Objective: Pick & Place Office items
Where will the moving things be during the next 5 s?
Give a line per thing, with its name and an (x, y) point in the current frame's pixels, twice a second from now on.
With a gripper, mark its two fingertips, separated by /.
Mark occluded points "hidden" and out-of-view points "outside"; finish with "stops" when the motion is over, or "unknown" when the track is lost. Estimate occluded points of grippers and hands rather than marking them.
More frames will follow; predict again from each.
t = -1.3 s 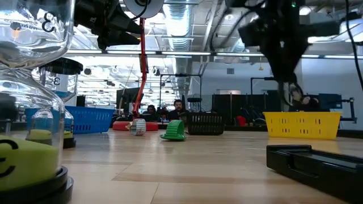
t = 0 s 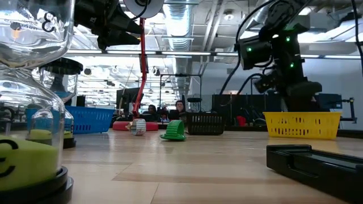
robot's right gripper: (299, 121)/(293, 117) (293, 85)/(289, 84) (279, 35)/(273, 39) (281, 39)/(271, 44) (273, 58)/(263, 61) (256, 67)/(251, 68) (273, 37)/(254, 47) (335, 21)/(278, 34) outside/(311, 118) (332, 142)/(269, 132) (329, 152)/(270, 142)

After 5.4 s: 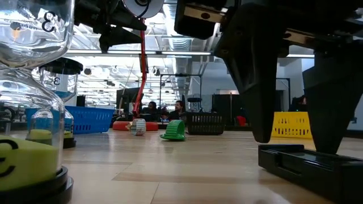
black rectangular digital clock: (315, 170) (313, 170) (311, 169) (308, 169) (303, 164) (260, 109) (271, 93) (243, 81) (224, 86) (201, 88) (189, 79)
robot's left gripper: (143, 41)/(146, 29) (143, 41)/(146, 29) (143, 41)/(146, 29) (143, 41)/(146, 29) (143, 41)/(146, 29) (144, 39)/(147, 28) (144, 40)/(147, 27) (146, 34)/(149, 21) (146, 33)/(150, 18) (154, 39)/(158, 22) (170, 75)/(178, 60)
robot's right gripper: (320, 151)/(263, 140) (317, 148)/(261, 140) (329, 171)/(267, 160) (320, 169)/(262, 161) (301, 160)/(255, 157) (253, 99)/(237, 97) (277, 90)/(267, 87) (248, 87)/(246, 85) (226, 89)/(227, 86) (204, 92)/(205, 87) (193, 84)/(194, 78)

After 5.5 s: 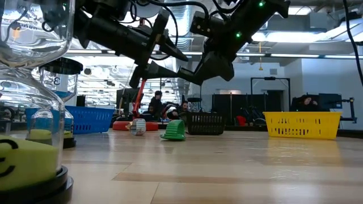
black rectangular digital clock: (189, 76) (181, 70) (180, 69) (176, 71) (161, 72) (111, 74) (84, 107) hidden hidden hidden hidden
robot's left gripper: (180, 75)/(188, 61) (181, 73)/(187, 63) (181, 72)/(184, 67) (181, 72)/(184, 68) (160, 73)/(163, 70) (105, 75)/(108, 72) (84, 106)/(88, 104) (84, 106)/(89, 103) (102, 82)/(109, 74) (110, 76)/(113, 69) (90, 106)/(90, 106)
robot's right gripper: (193, 81)/(195, 75) (185, 73)/(187, 66) (185, 73)/(187, 66) (184, 74)/(187, 65) (188, 75)/(190, 65) (190, 77)/(191, 67) (189, 78)/(190, 68) (188, 78)/(189, 69) (184, 81)/(182, 74) (183, 81)/(179, 76) (183, 81)/(179, 76)

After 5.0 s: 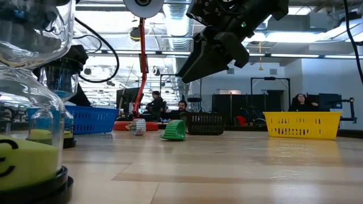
robot's left gripper: (90, 106)/(90, 106) (89, 107)/(89, 107) (89, 110)/(89, 110) (127, 42)/(127, 42) (129, 47)/(129, 47) (129, 34)/(128, 33) outside outside outside (104, 37)/(93, 18) (83, 71)/(66, 54)
robot's right gripper: (183, 81)/(179, 76) (183, 81)/(179, 76) (182, 80)/(179, 75) (204, 92)/(196, 86) (252, 84)/(242, 81) (261, 79)/(250, 77) (261, 54)/(247, 56) (250, 63)/(239, 67) (247, 58)/(236, 61) (245, 55)/(235, 59) (245, 55)/(235, 59)

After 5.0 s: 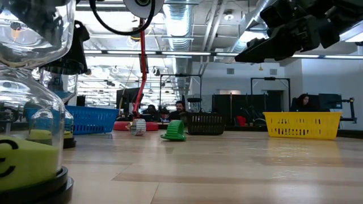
hourglass with yellow sand: (56, 103) (56, 103) (59, 103) (91, 93) (163, 66) (194, 75) (197, 104) (199, 112) (201, 113) stops
robot's left gripper: (83, 71)/(66, 54) (73, 88)/(50, 73) (76, 85)/(60, 73) (92, 81)/(82, 71) (178, 42)/(180, 31) (200, 62)/(206, 57) (195, 94)/(201, 93) (195, 103)/(202, 103) (195, 100)/(203, 99) (199, 57)/(207, 51) (199, 51)/(206, 44)
robot's right gripper: (245, 55)/(235, 59) (245, 56)/(235, 60) (245, 56)/(235, 60) (245, 56)/(235, 60) (244, 52)/(234, 57) (241, 47)/(231, 51) (240, 50)/(231, 54) (240, 50)/(231, 53) (240, 49)/(231, 53) (235, 42)/(229, 49) (232, 41)/(224, 49)

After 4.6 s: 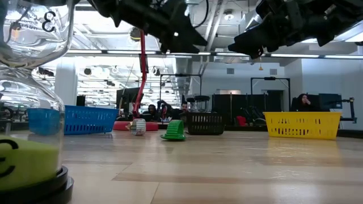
pink wristwatch: hidden hidden hidden hidden hidden hidden (338, 89) (311, 68) (301, 92) (304, 104) hidden
robot's left gripper: (199, 52)/(207, 44) (199, 51)/(206, 43) (194, 61)/(201, 54) (196, 58)/(204, 50) (199, 54)/(206, 45) (199, 53)/(206, 44) (199, 53)/(206, 43) stops
robot's right gripper: (234, 40)/(228, 47) (228, 41)/(219, 49) (358, 89)/(328, 103) outside outside outside (320, 94)/(319, 94) (293, 62)/(293, 61) (288, 91)/(288, 91) (294, 110)/(295, 109) (294, 111)/(296, 109)

